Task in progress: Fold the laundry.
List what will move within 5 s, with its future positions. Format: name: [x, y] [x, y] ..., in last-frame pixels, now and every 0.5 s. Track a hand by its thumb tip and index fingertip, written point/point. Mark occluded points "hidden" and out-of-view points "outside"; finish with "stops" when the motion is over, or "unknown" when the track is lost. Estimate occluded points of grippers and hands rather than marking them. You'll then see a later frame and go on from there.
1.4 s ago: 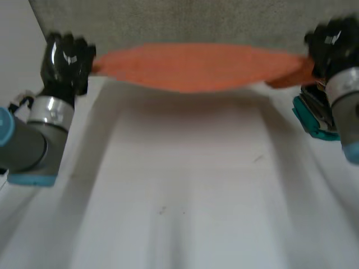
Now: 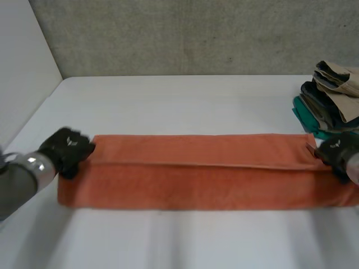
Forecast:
orange towel: [209, 172] [213, 160] [235, 161] [259, 168] [240, 167] [222, 166] [209, 164] [207, 162] [221, 168] [239, 175] [229, 175]
left robot hand: [77, 168]/[93, 150] [101, 150]/[115, 118] [105, 147]/[117, 105] [105, 155]/[117, 107] [144, 163]/[160, 117] [184, 171]/[203, 128] [187, 162]/[202, 124] [157, 147]/[166, 113] [152, 158]/[164, 116] [148, 157]/[161, 111] [163, 157]/[176, 109]
right robot hand: [333, 169]/[317, 154] [316, 157]/[300, 129] outside outside outside outside [268, 200]/[252, 161] [264, 189]/[253, 161] [278, 188]/[266, 160] [306, 184]/[290, 158] [286, 181]/[268, 147]

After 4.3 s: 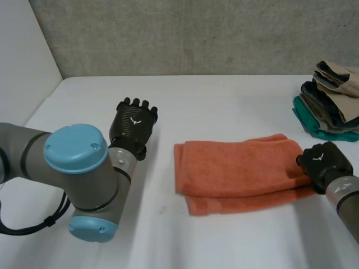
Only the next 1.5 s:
orange towel: [242, 175] [233, 175] [224, 175] [214, 174]
left robot hand: [142, 157]/[155, 112] [157, 157]/[170, 109] [171, 158]/[185, 107] [186, 158]/[200, 105]
right robot hand: [314, 184]/[299, 163] [294, 182]/[277, 151] [274, 180]/[254, 140] [254, 178]/[232, 128]

